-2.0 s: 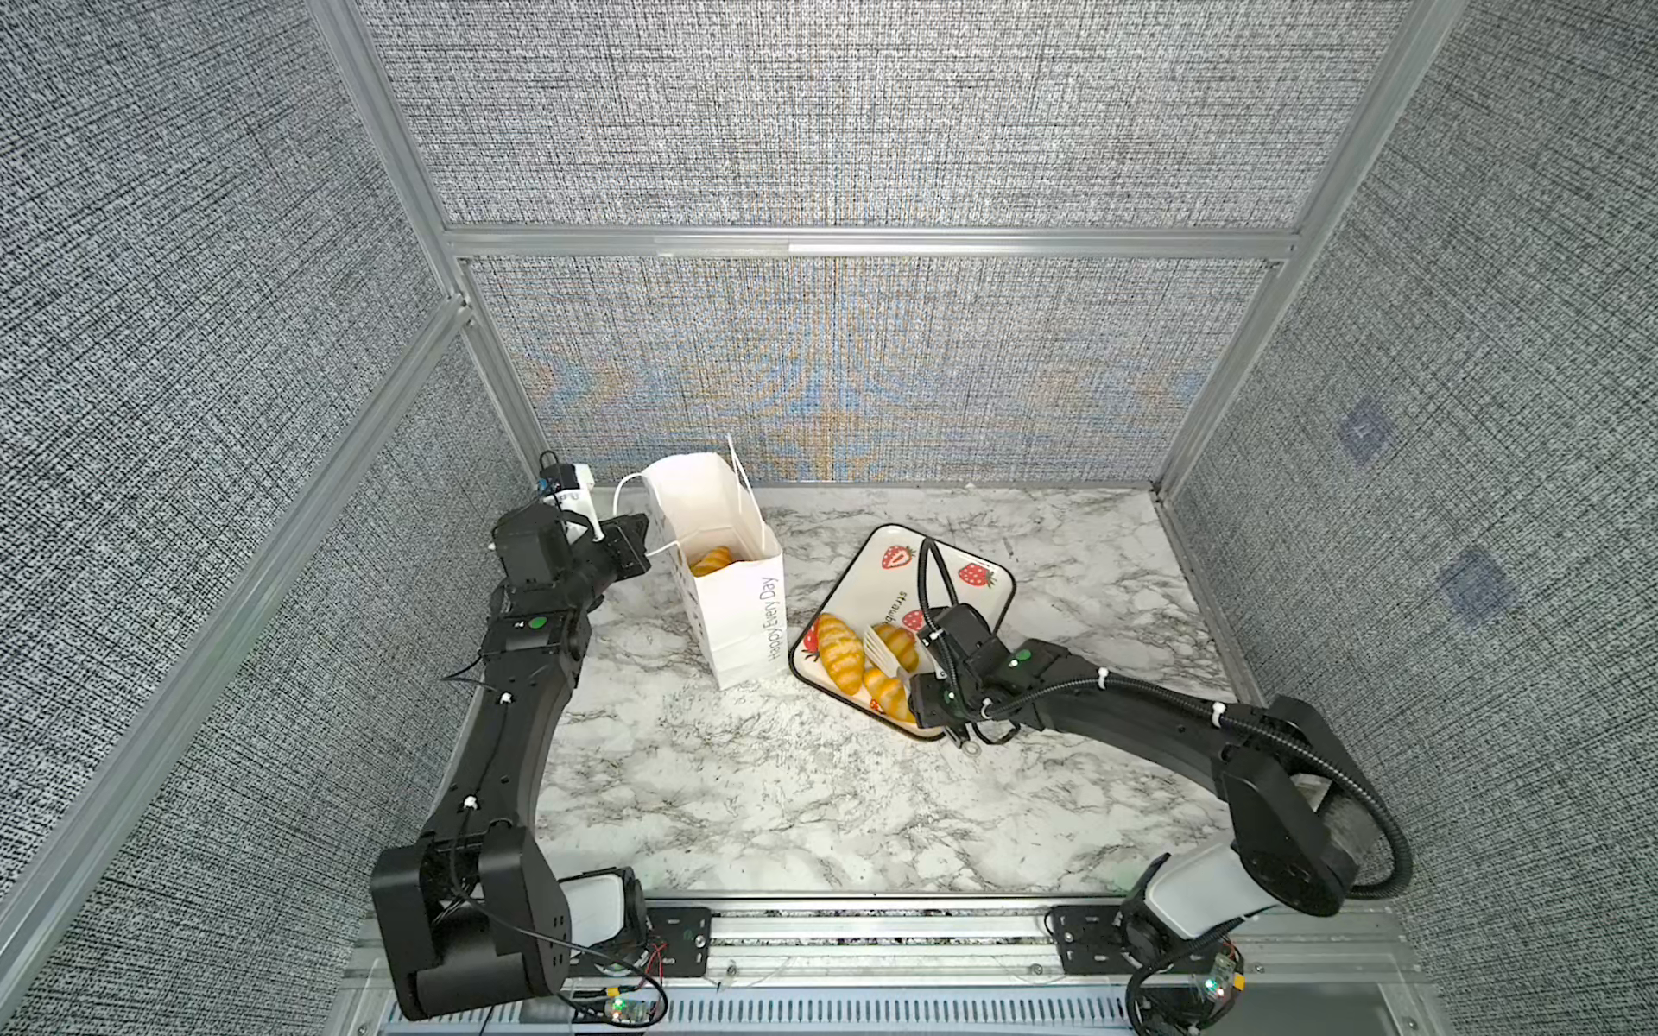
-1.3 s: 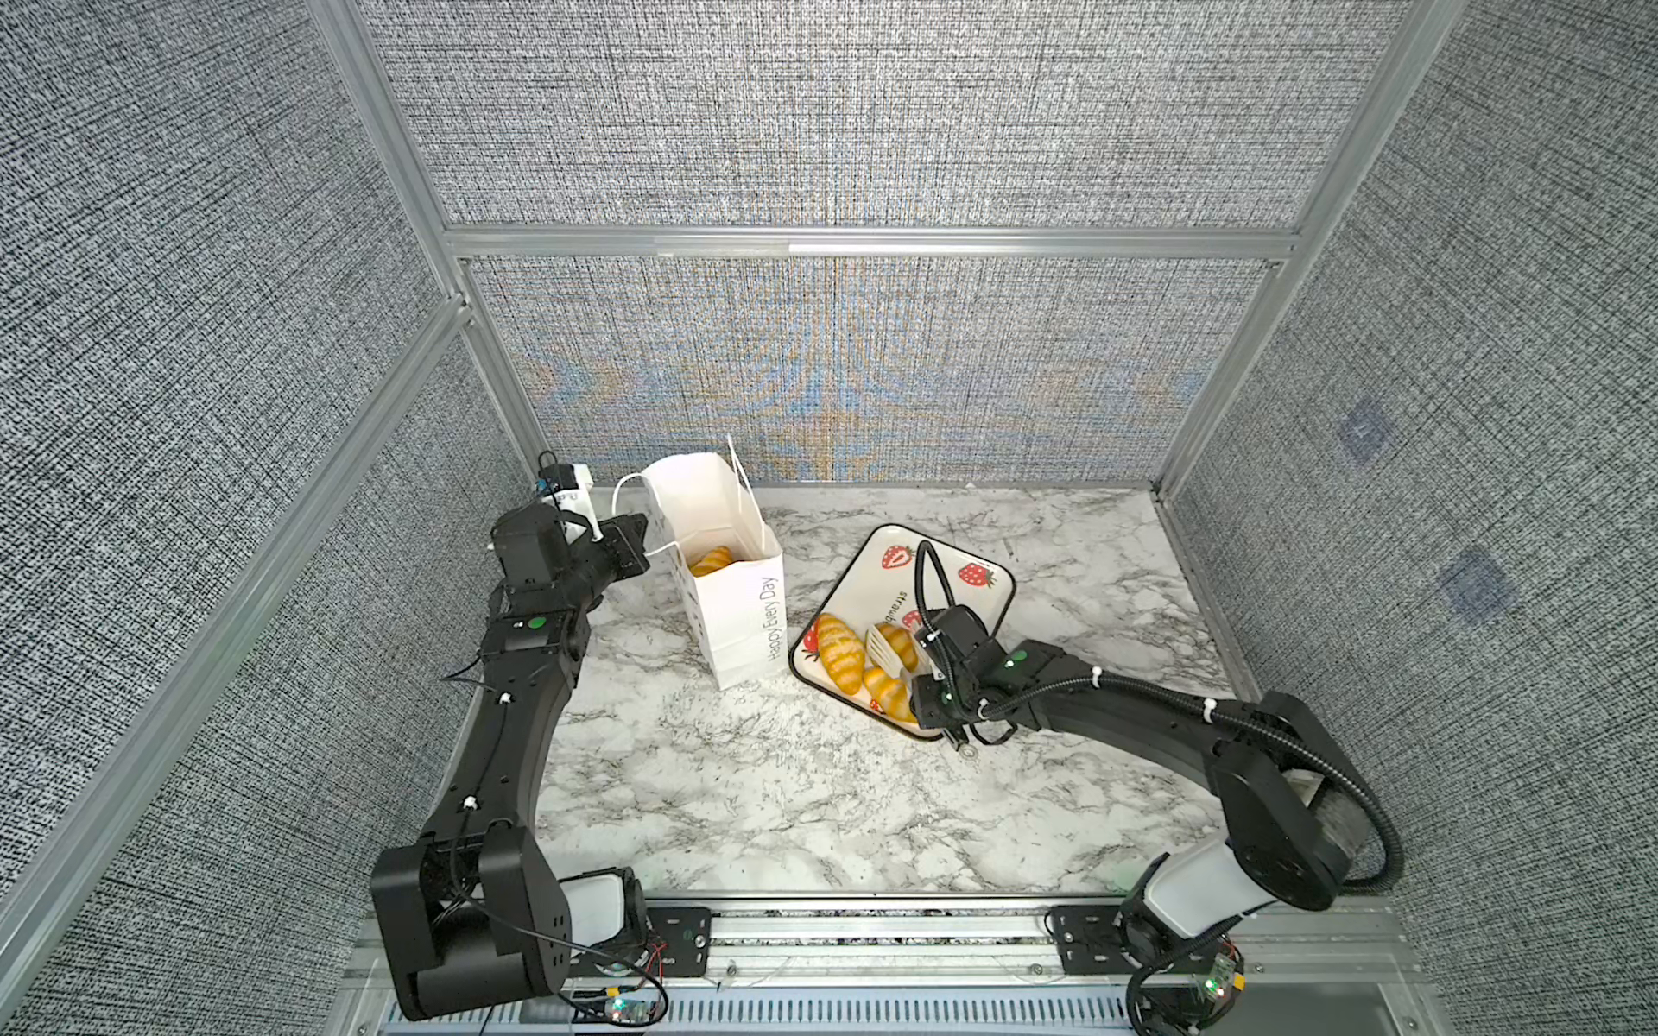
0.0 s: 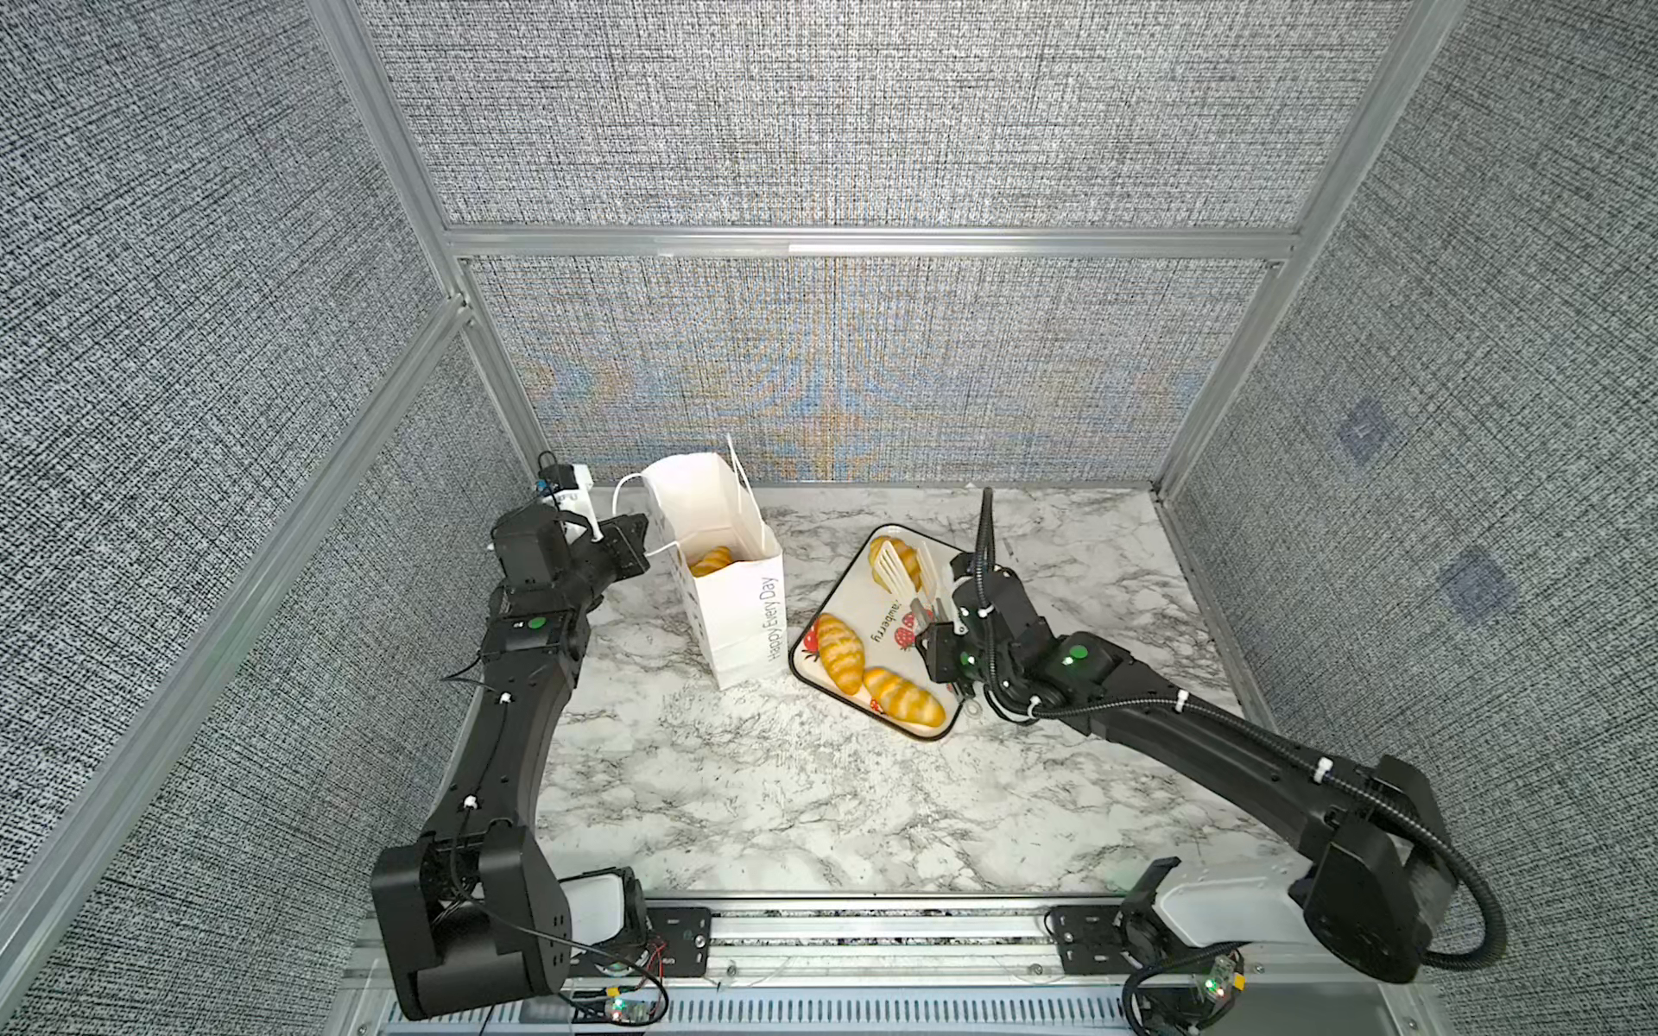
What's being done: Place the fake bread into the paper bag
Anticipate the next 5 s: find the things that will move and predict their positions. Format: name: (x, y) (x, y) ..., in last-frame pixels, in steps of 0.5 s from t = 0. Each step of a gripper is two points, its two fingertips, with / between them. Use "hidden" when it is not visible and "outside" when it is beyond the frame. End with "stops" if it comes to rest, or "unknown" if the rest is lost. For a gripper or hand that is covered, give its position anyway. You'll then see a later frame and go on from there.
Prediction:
round bread roll: (894, 562) (886, 521) (839, 477) (786, 476) (742, 487) (697, 497) (706, 517) (711, 523) (711, 534) (709, 548) (707, 559)
right gripper: (881, 544)/(915, 544) (873, 510)/(917, 505) (832, 466)/(873, 458) (780, 465)/(822, 455) (735, 475)/(776, 462) (689, 484)/(731, 469) (693, 502)/(735, 488) (694, 507)/(742, 494) (694, 501)/(745, 487) (693, 493)/(747, 477) (696, 484)/(753, 467)

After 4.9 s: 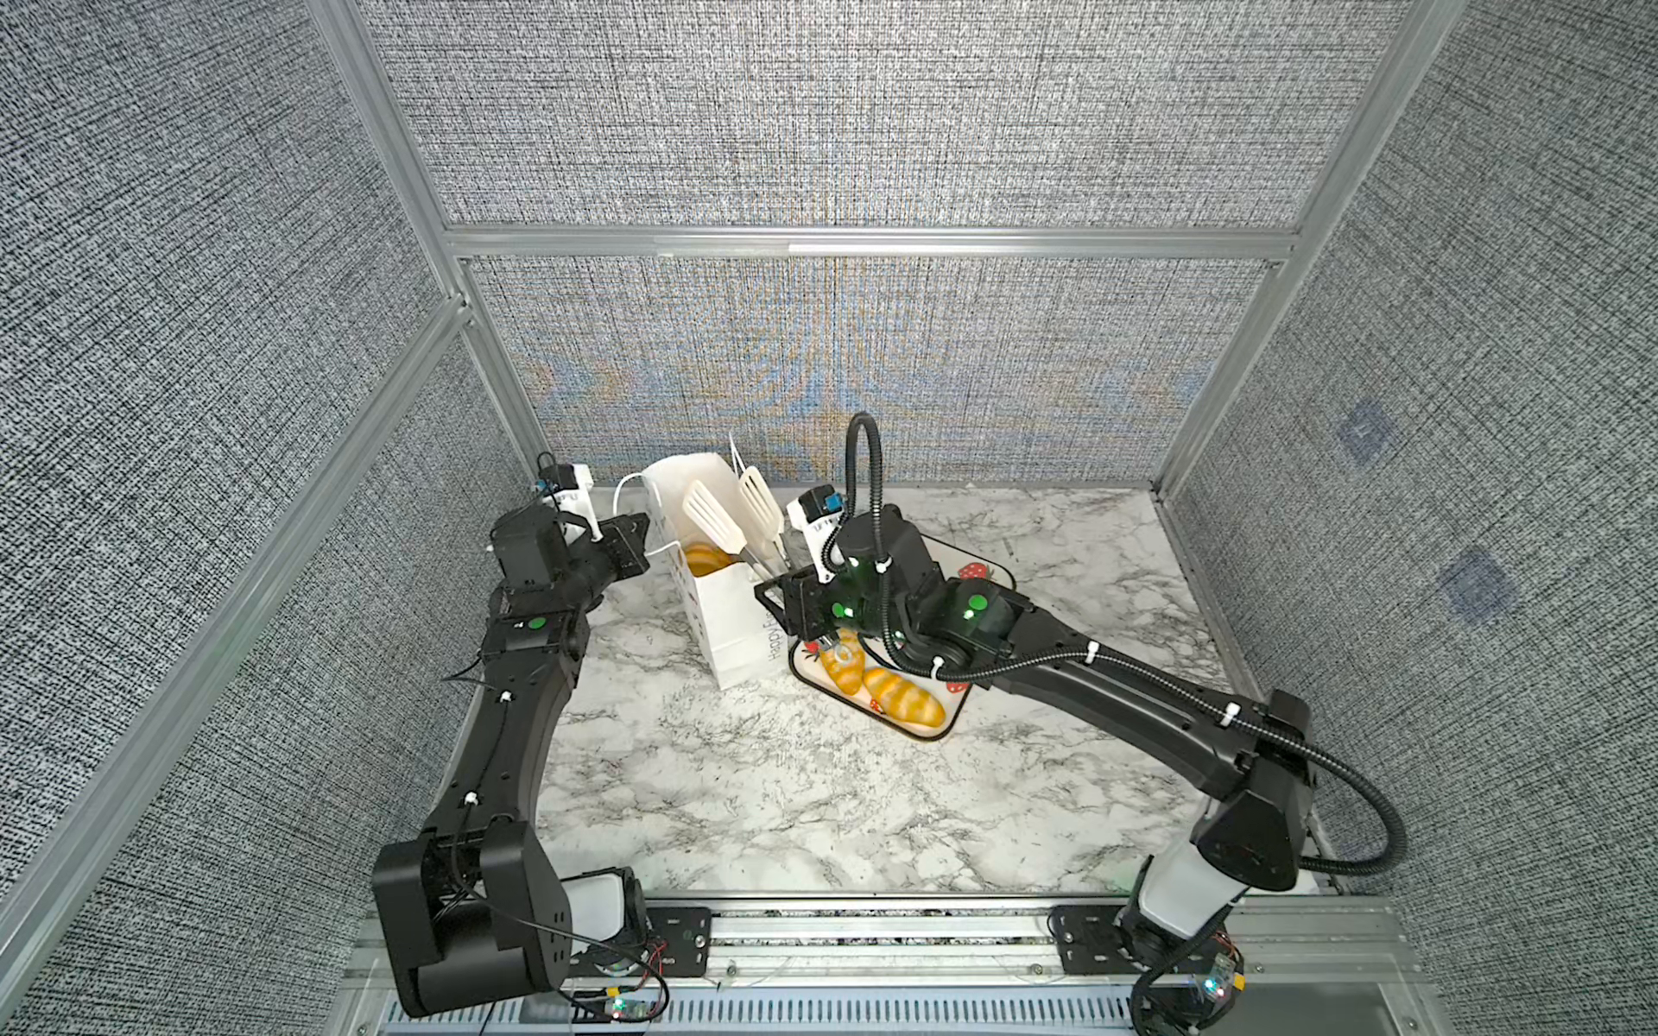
right gripper: (692, 487)/(749, 469) (715, 474)/(772, 458) (756, 474)/(813, 461) (798, 500)/(855, 490) (806, 550)/(862, 541) (815, 581)/(870, 571) (817, 602)/(872, 594) (813, 616)/(868, 606) (811, 622)/(863, 609) stops

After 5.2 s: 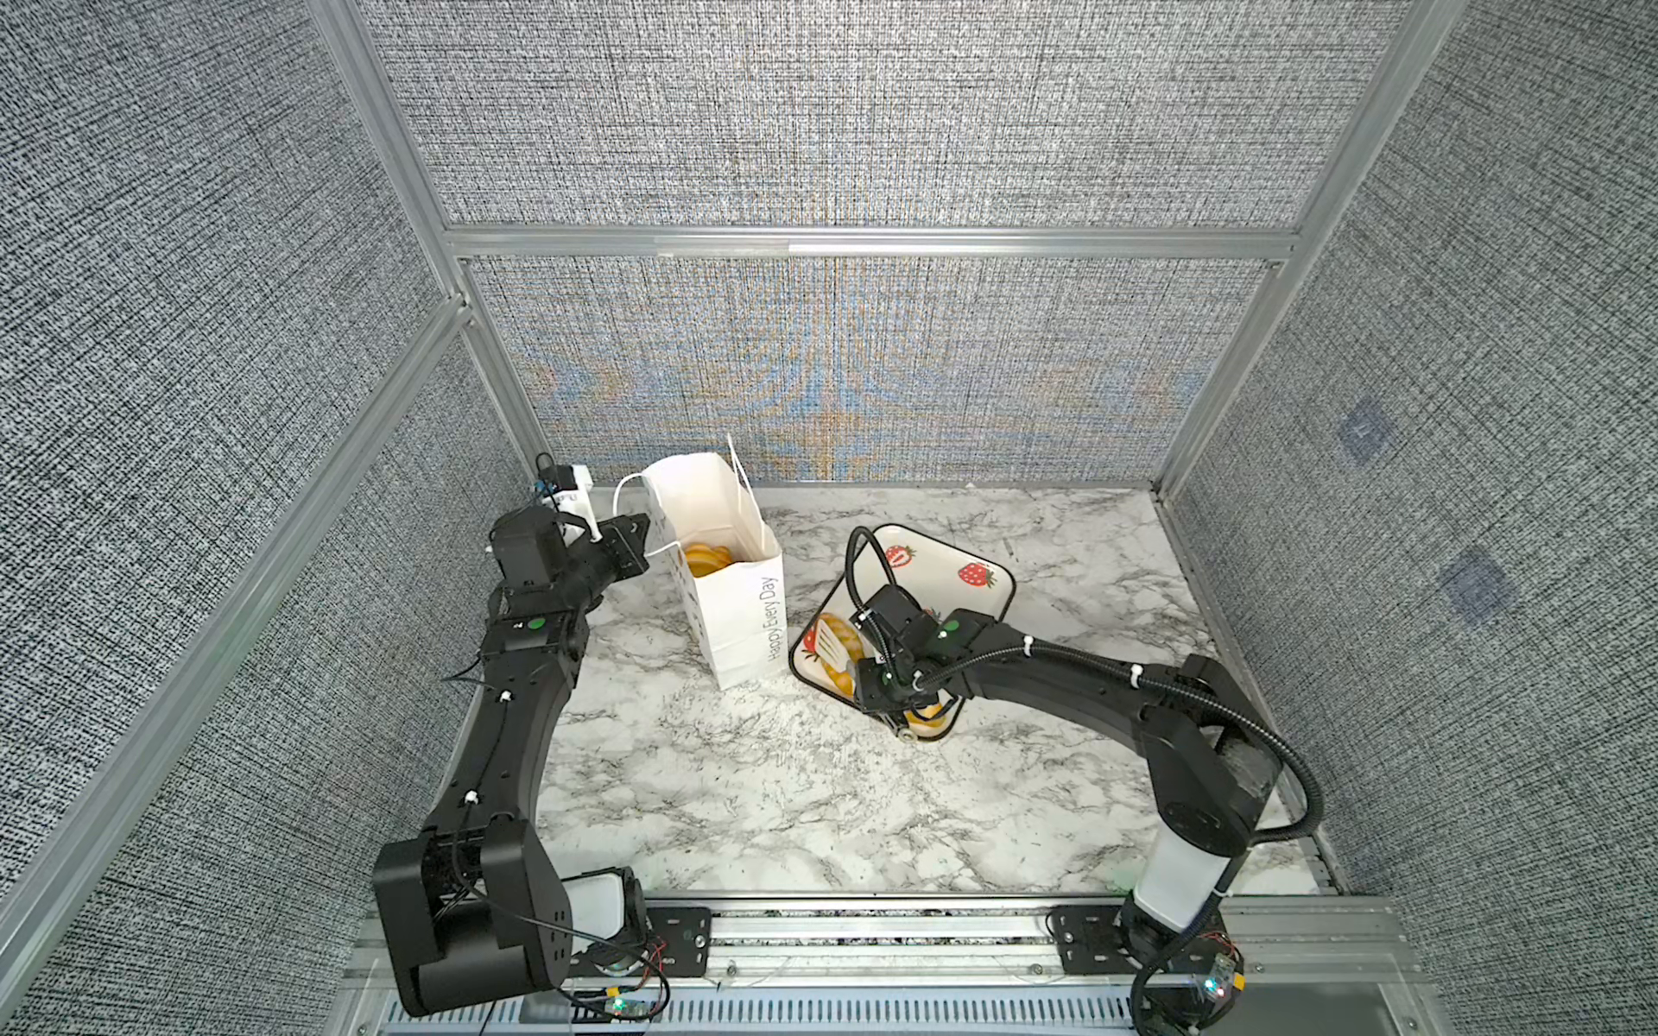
long ridged bread loaf: (842, 653) (839, 642) (858, 604) (865, 561) (853, 527) (812, 514) (758, 505) (707, 497) (703, 497) (710, 502) (717, 508)
right gripper: (819, 627)/(852, 616) (821, 616)/(850, 606) (843, 576)/(870, 568) (854, 533)/(886, 527) (845, 501)/(884, 494) (805, 488)/(844, 477) (749, 479)/(788, 466) (694, 471)/(733, 458) (689, 469)/(726, 457) (694, 473)/(729, 461) (701, 482)/(738, 467)

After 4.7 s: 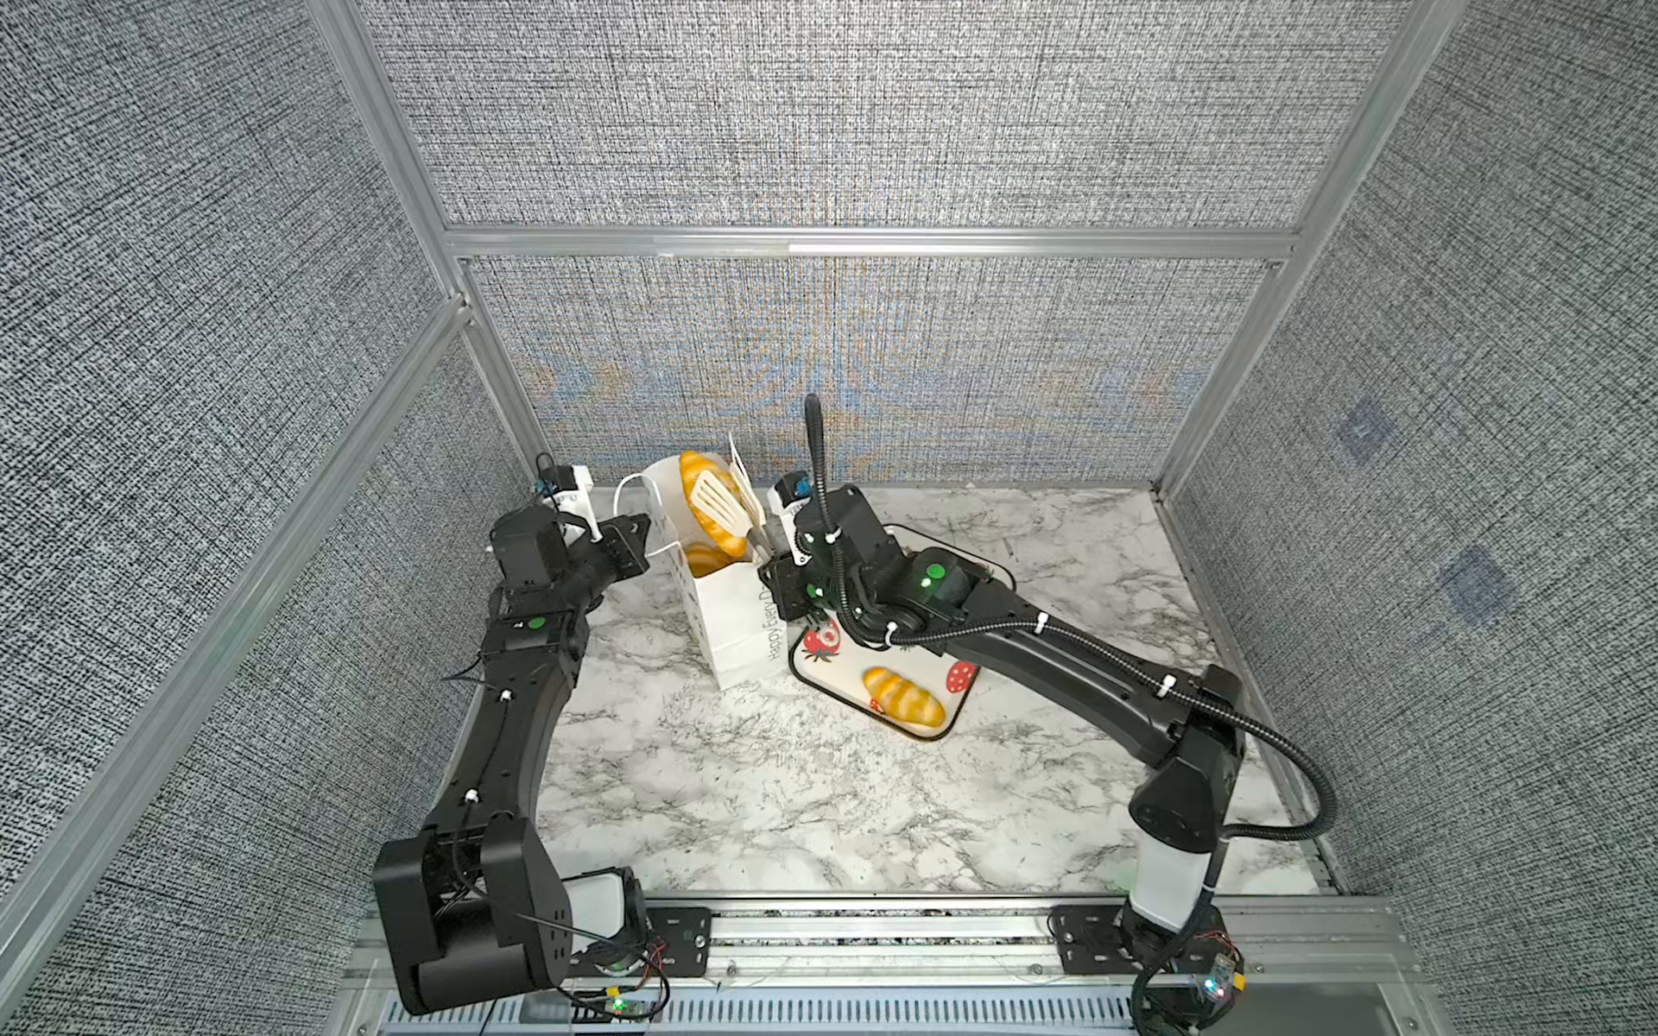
long ridged bread loaf: (715, 505) (718, 510) (724, 512) (732, 546) stops
right gripper: (700, 477)/(733, 464) (702, 485)/(741, 469) (700, 489)/(750, 473) (695, 490)/(755, 472) (690, 487)/(748, 467) (709, 474)/(764, 457) (739, 467)/(794, 453) (791, 508)/(845, 493) (832, 554)/(883, 539) (860, 609)/(909, 593) (867, 645)/(914, 630)

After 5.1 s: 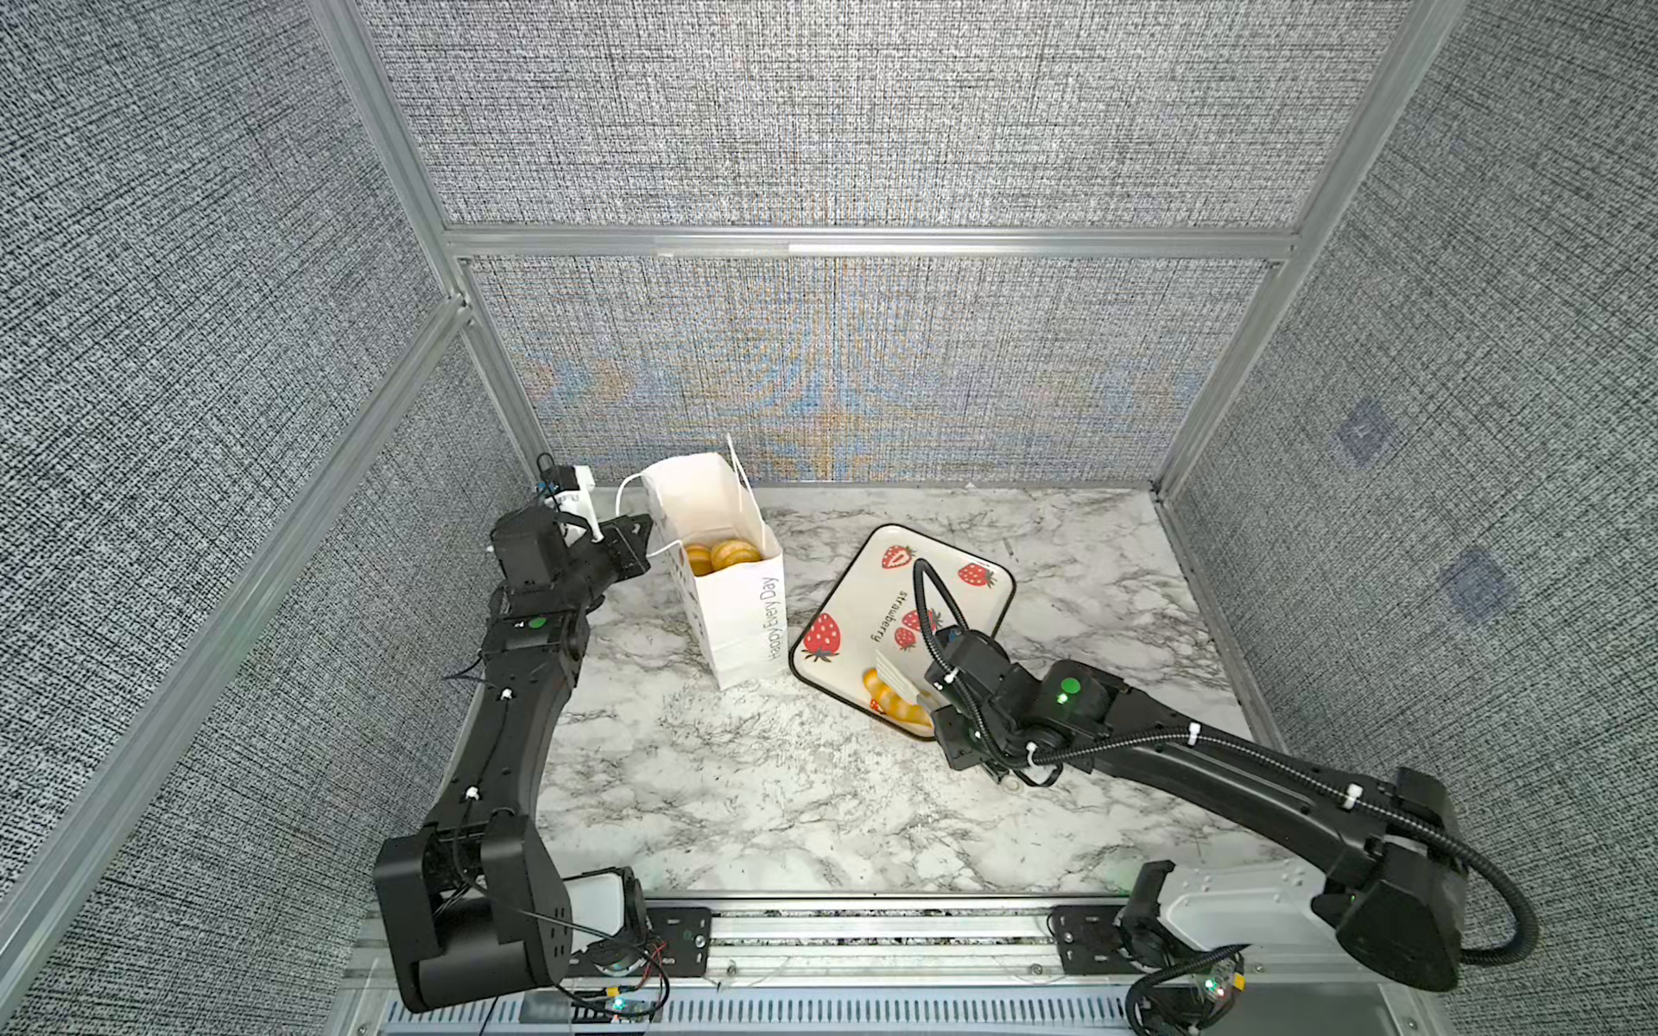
long striped bread loaf: (904, 697) (904, 697) (904, 697) (904, 697) (902, 697) (901, 685) (901, 662) (895, 615) (884, 563) (856, 514) (806, 467)
right gripper: (868, 650)/(915, 635) (869, 672)/(915, 655) (870, 687)/(913, 669) (871, 689)/(909, 671) (872, 689)/(904, 671) (875, 675)/(902, 659) (878, 649)/(904, 636) (875, 599)/(901, 589) (871, 547)/(897, 539) (846, 497)/(874, 489) (797, 453)/(827, 443)

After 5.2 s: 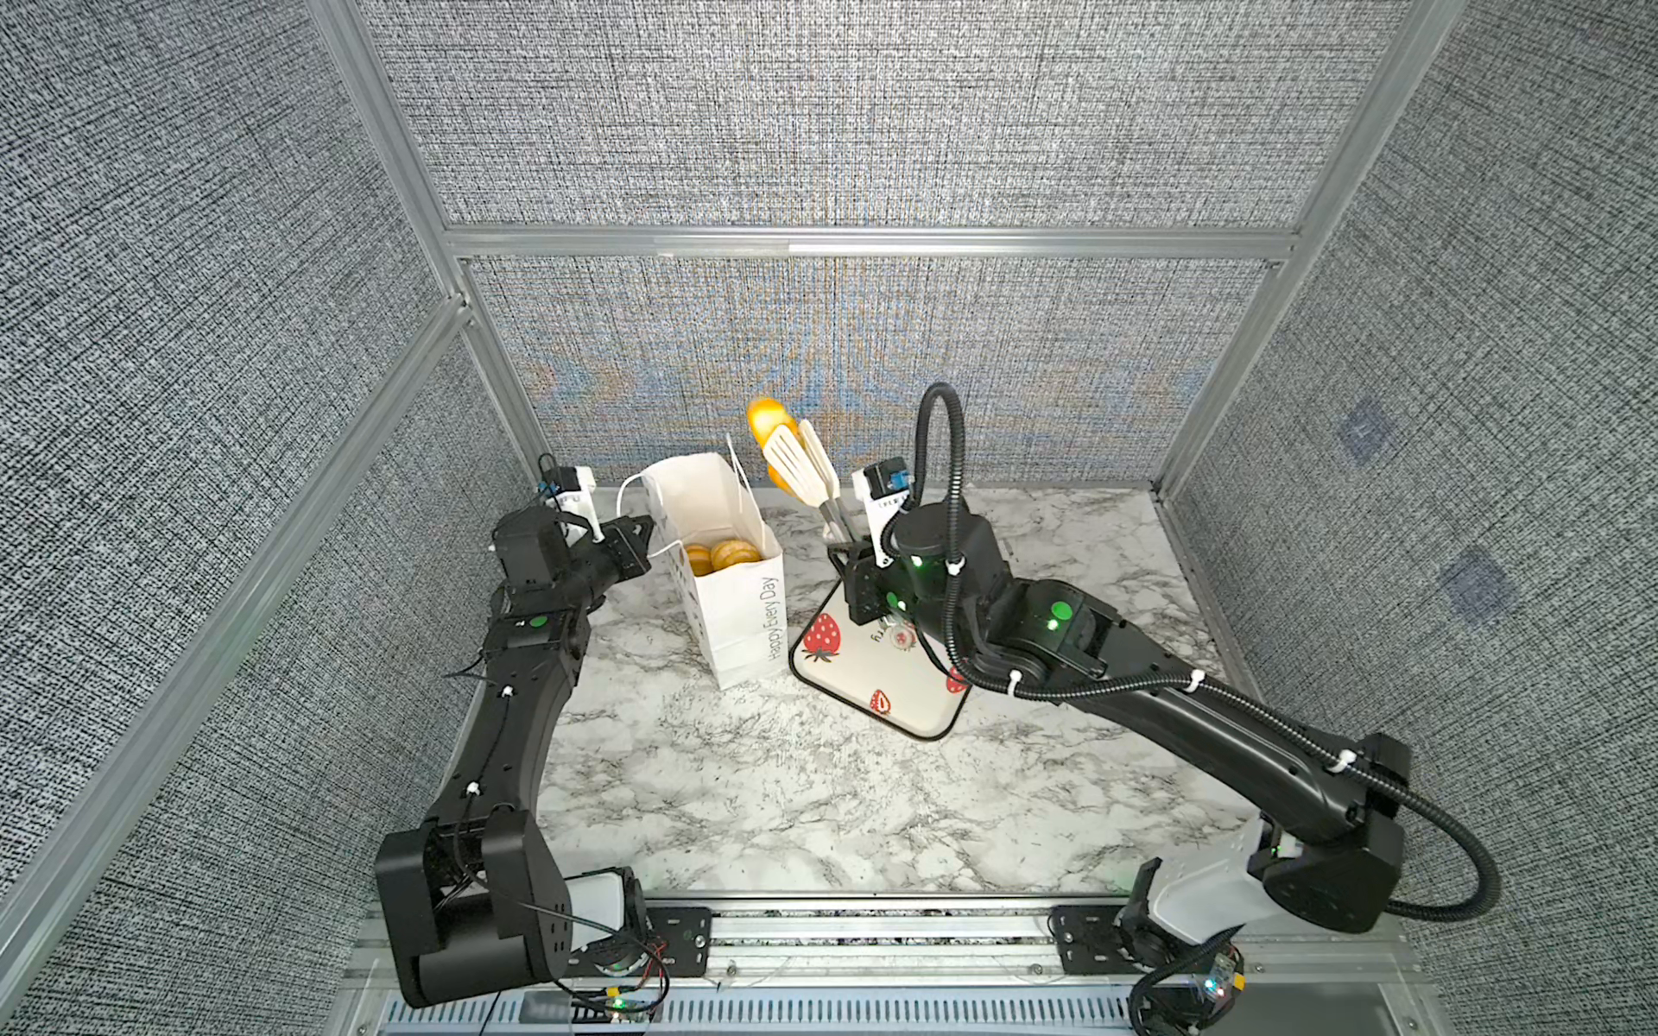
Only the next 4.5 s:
long striped bread loaf: (782, 445) (709, 437) (663, 440) (669, 457) (695, 474) (700, 488) (705, 502) (713, 525) (723, 554) (725, 557)
right gripper: (775, 433)/(806, 422) (703, 424)/(735, 410) (655, 426)/(689, 412) (660, 440)/(694, 428) (684, 456)/(719, 445) (687, 470)/(726, 458) (689, 484)/(733, 471) (683, 477)/(743, 464) (687, 464)/(743, 448) (709, 436)/(766, 423)

